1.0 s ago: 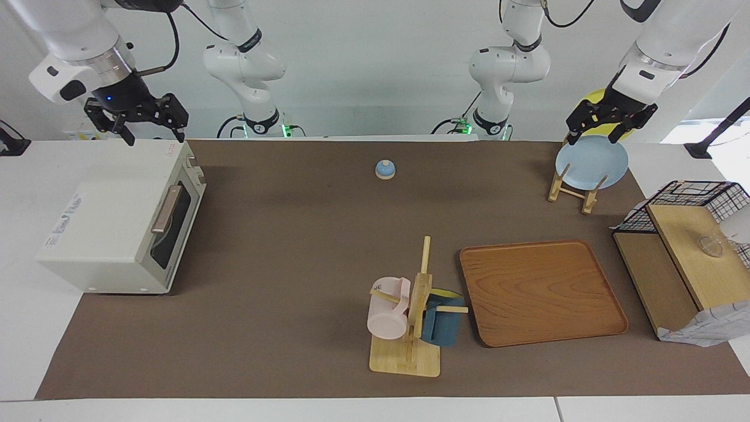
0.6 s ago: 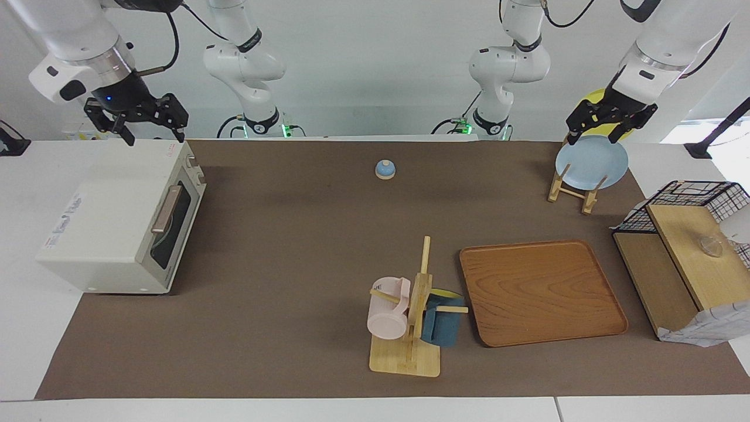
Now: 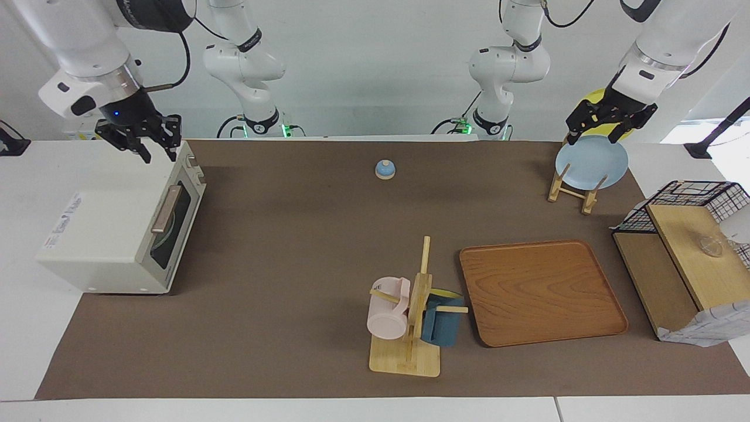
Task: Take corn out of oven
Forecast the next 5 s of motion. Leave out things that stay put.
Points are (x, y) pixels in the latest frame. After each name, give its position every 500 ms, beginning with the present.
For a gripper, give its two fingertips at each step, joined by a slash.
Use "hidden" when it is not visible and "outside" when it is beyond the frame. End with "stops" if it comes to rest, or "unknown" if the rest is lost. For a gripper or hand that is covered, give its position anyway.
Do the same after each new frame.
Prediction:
oven door with glass window: (172, 223) (172, 223) (172, 223) (172, 223) (174, 223) (183, 224) (202, 235) (211, 243) stops
light green plate: hidden hidden hidden hidden hidden (154, 227) (167, 227) (175, 229) stops
yellow corn cob: hidden hidden hidden hidden hidden (150, 227) (164, 226) (172, 228) stops
robot's right gripper: (147, 158)/(174, 156) (174, 197)/(174, 197) (170, 211)/(170, 211) (168, 211)/(169, 211) (173, 213)/(173, 213) (201, 221)/(202, 221) (236, 239)/(236, 239) (249, 248)/(249, 248) (245, 229)/(257, 230) (192, 216)/(219, 222) (197, 226)/(217, 229)

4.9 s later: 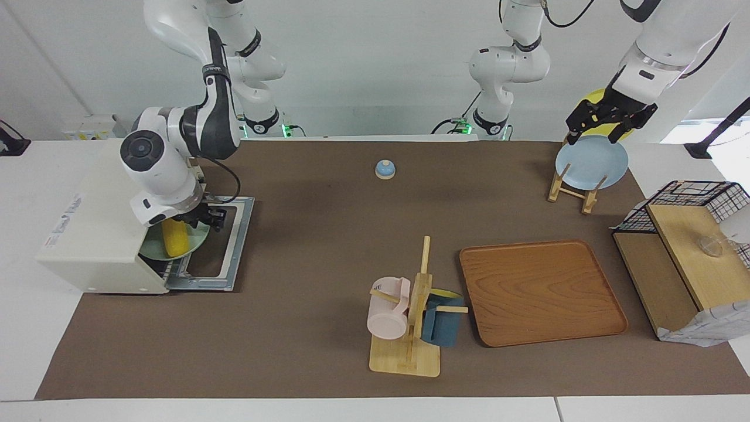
light green plate: (175, 229) (173, 229) (194, 231) (274, 221) (354, 221) (381, 231) stops
yellow corn cob: (175, 229) (175, 229) (195, 230) (274, 219) (354, 220) (382, 230) (384, 233) (384, 233) (386, 234) (429, 246) (542, 280)
robot's left gripper: (573, 142)/(611, 140) (573, 142)/(611, 140) (573, 142)/(611, 140) (573, 142)/(611, 140) (573, 140)/(611, 138) (571, 133)/(609, 131) (527, 156)/(561, 152) (401, 213)/(430, 207) (371, 238)/(397, 230) (414, 249)/(430, 242) (537, 288)/(554, 282)
robot's right gripper: (197, 225)/(218, 228) (195, 229)/(213, 231) (214, 231)/(215, 231) (312, 207)/(313, 207) (403, 220)/(403, 220) (410, 231)/(419, 233) (347, 235)/(370, 239) (261, 238)/(262, 238) (246, 243)/(246, 243) (246, 244)/(246, 244) (231, 230)/(232, 230)

